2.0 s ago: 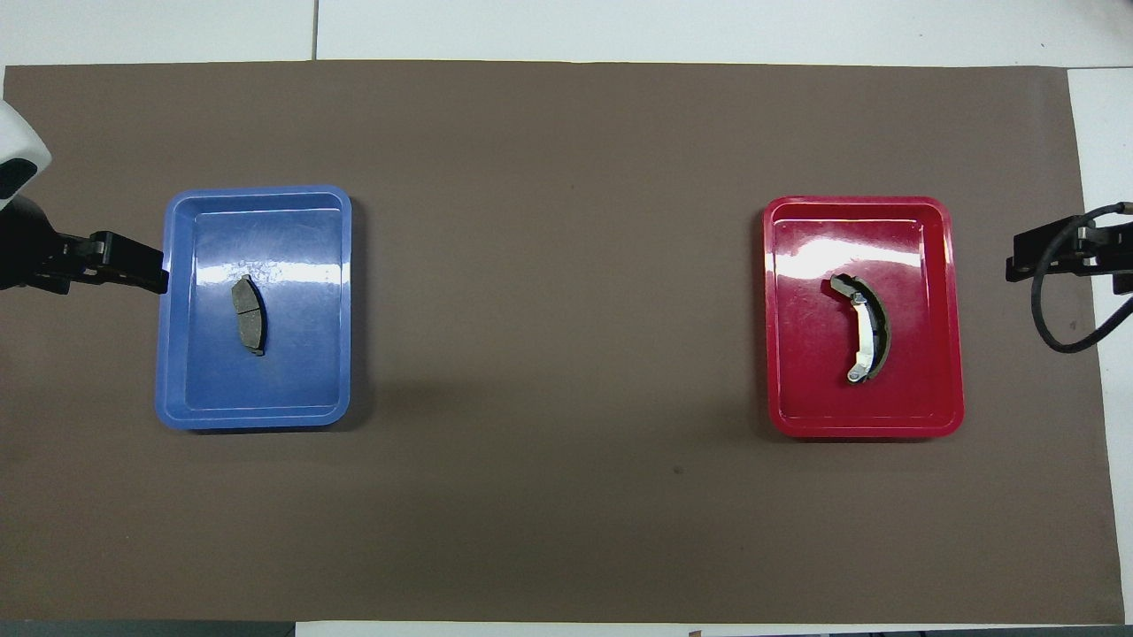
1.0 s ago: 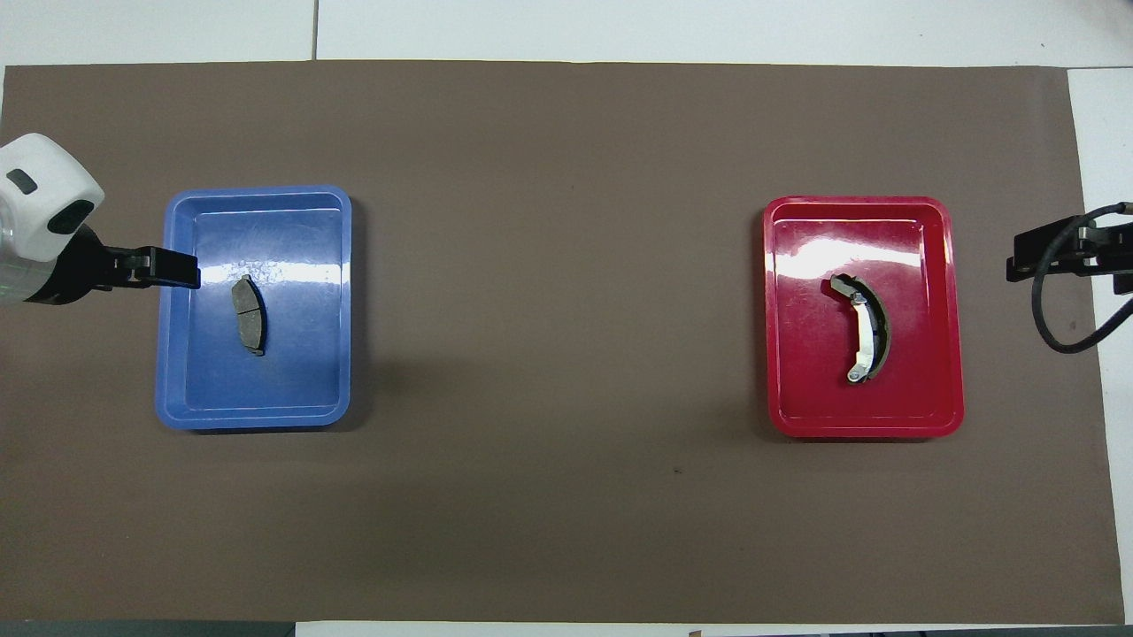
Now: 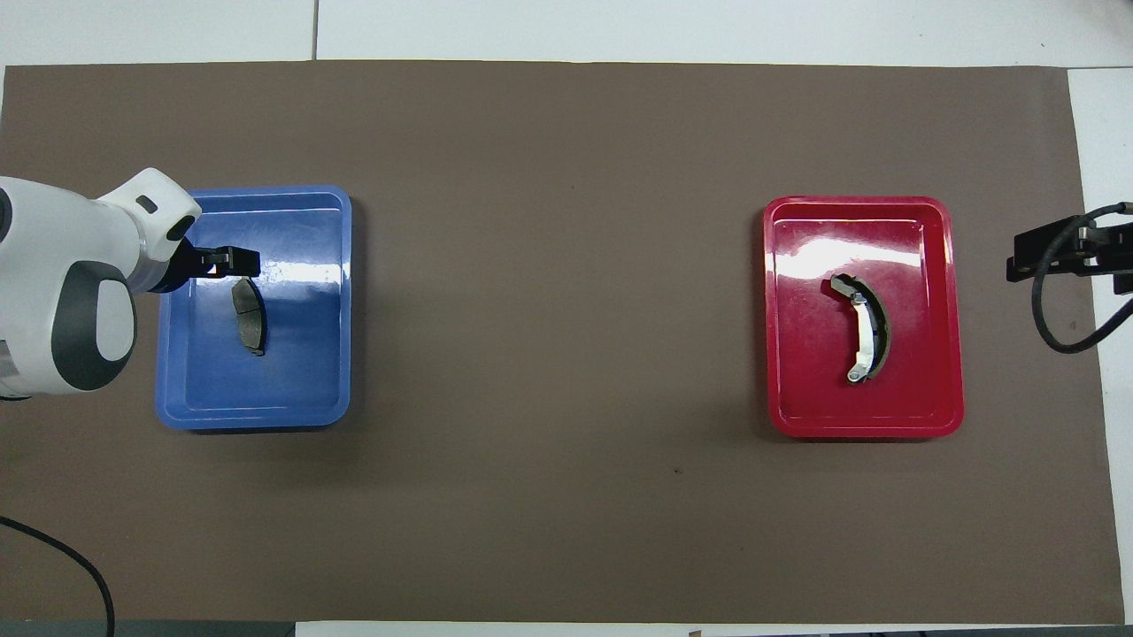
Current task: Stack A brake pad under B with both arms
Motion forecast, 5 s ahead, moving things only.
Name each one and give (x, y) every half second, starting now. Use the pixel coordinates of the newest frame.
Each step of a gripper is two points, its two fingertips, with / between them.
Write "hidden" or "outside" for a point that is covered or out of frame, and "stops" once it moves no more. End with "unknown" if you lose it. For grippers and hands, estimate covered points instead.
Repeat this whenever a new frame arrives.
small gray brake pad: (250, 315) (250, 315) (248, 319) (284, 328) (429, 330) (528, 325) (540, 324) stops
curved brake shoe: (864, 326) (864, 326) (864, 326) (864, 326) (864, 326) (864, 326) (864, 326) (864, 326) (864, 326) (860, 329) (789, 297)
robot's left gripper: (248, 265)/(182, 270) (260, 285)/(199, 291) (255, 293)/(224, 296) (276, 291)/(250, 293) (443, 307)/(419, 311) (536, 297)/(513, 301) (543, 271)/(485, 283) (418, 276)/(348, 290) (232, 263)/(150, 274) (101, 284)/(3, 285) (107, 283)/(9, 282)
robot's right gripper: (1118, 281)/(1016, 270) (1118, 281)/(1016, 270) (1118, 281)/(1016, 270) (1118, 281)/(1017, 270) (1110, 262)/(1012, 250) (1003, 261)/(926, 254) (903, 299)/(839, 302) (892, 307)/(831, 315) (880, 316)/(839, 322) (874, 322)/(847, 326) (806, 283)/(776, 286)

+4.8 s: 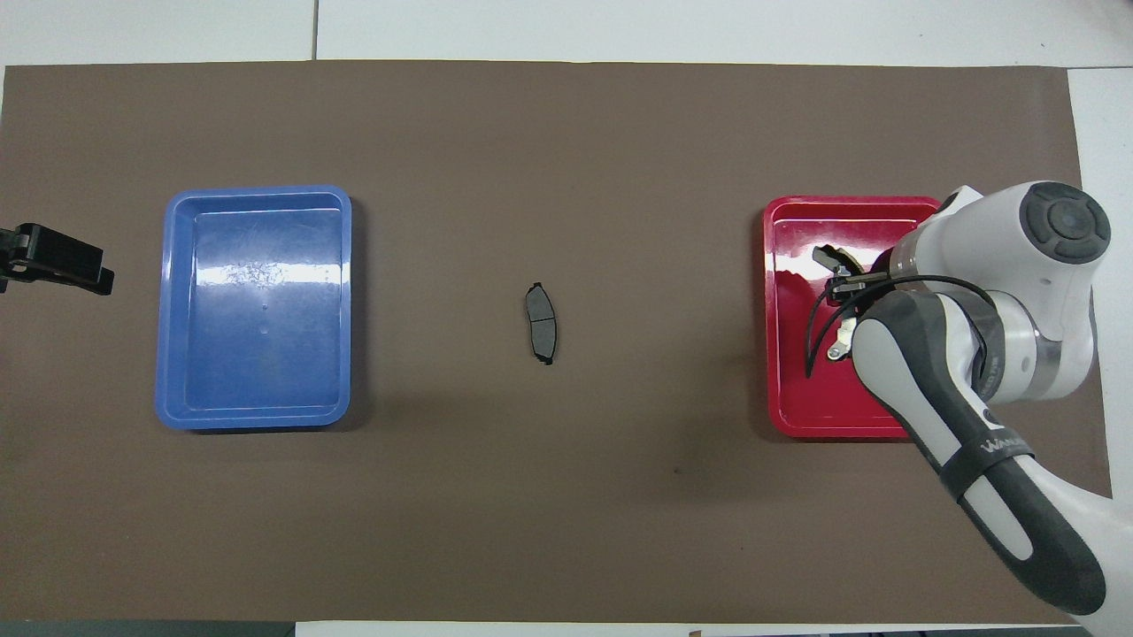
curved brake shoe: (848, 301) (710, 291) (602, 293) (558, 309) (549, 318) stops
robot's right gripper: (862, 294)/(833, 297) (721, 285)/(691, 287) (614, 279)/(585, 283) (579, 292)/(552, 301) (571, 300)/(545, 309) (571, 304)/(545, 312) (571, 304)/(545, 312) (581, 302)/(523, 317) (695, 246)/(625, 249) (896, 203)/(816, 192) (1065, 257)/(970, 242)

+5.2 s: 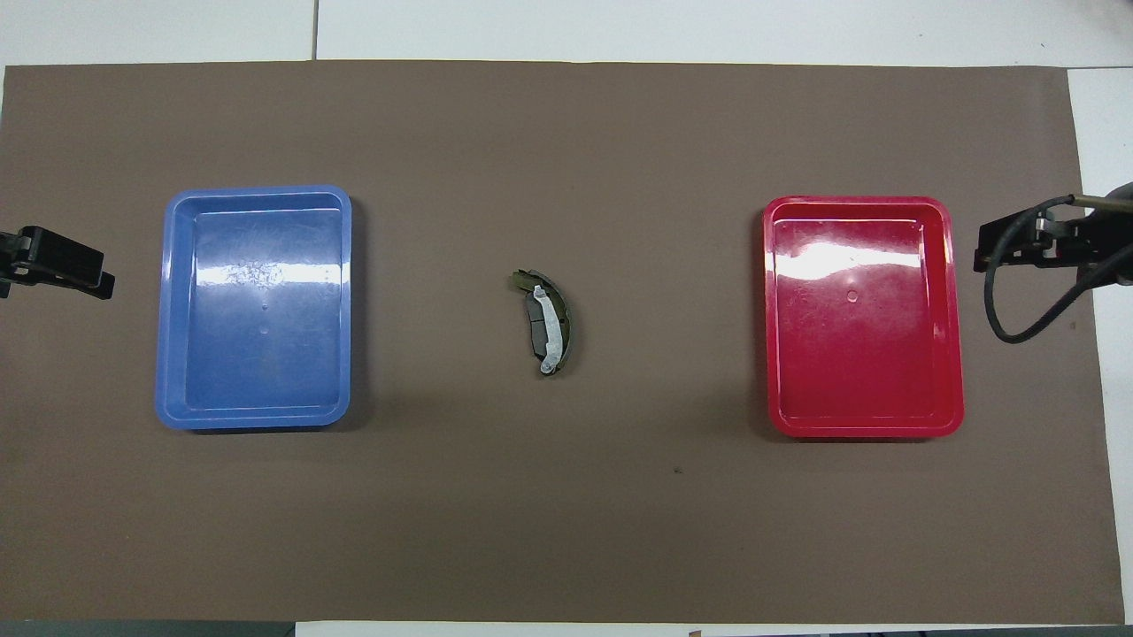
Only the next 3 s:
robot's right gripper: (1081, 277)/(983, 260) (1124, 288)/(1021, 279) (1118, 286)/(1014, 280) stops

